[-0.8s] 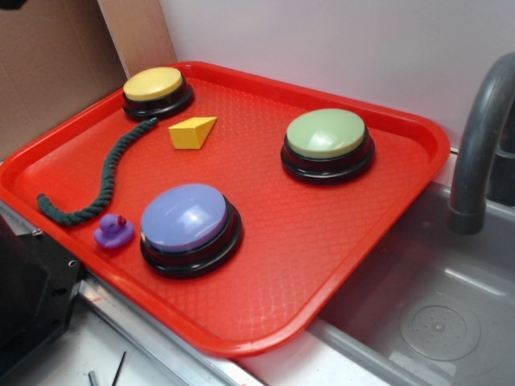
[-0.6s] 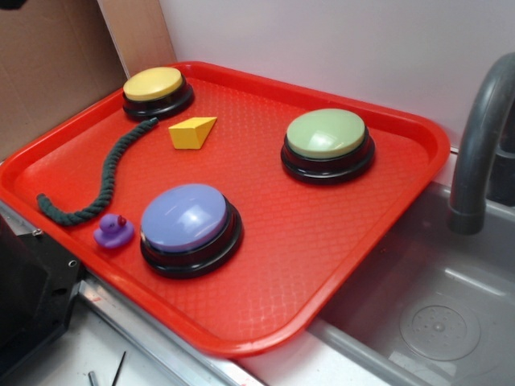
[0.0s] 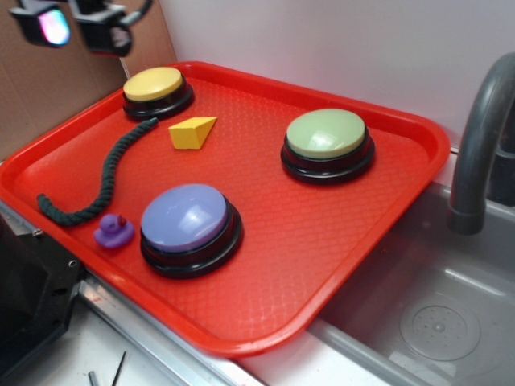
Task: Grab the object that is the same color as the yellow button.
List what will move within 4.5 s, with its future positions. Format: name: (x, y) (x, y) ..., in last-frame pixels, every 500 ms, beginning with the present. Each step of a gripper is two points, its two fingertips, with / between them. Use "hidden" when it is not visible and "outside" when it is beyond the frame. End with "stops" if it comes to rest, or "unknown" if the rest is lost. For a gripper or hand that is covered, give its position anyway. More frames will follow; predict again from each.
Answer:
yellow wedge block: (192, 132) (192, 132) (192, 132) (196, 133) (201, 131) (204, 129) (204, 131) (205, 134) (175, 109) (109, 38)
robot's right gripper: (64, 44)/(118, 49) (132, 90)/(186, 82) (150, 121)/(203, 113) (170, 141)/(222, 139) (170, 139)/(215, 143) (162, 87)/(199, 99) (190, 109)/(219, 127) (193, 131)/(221, 153) (182, 124)/(209, 140) (94, 42)/(129, 45)

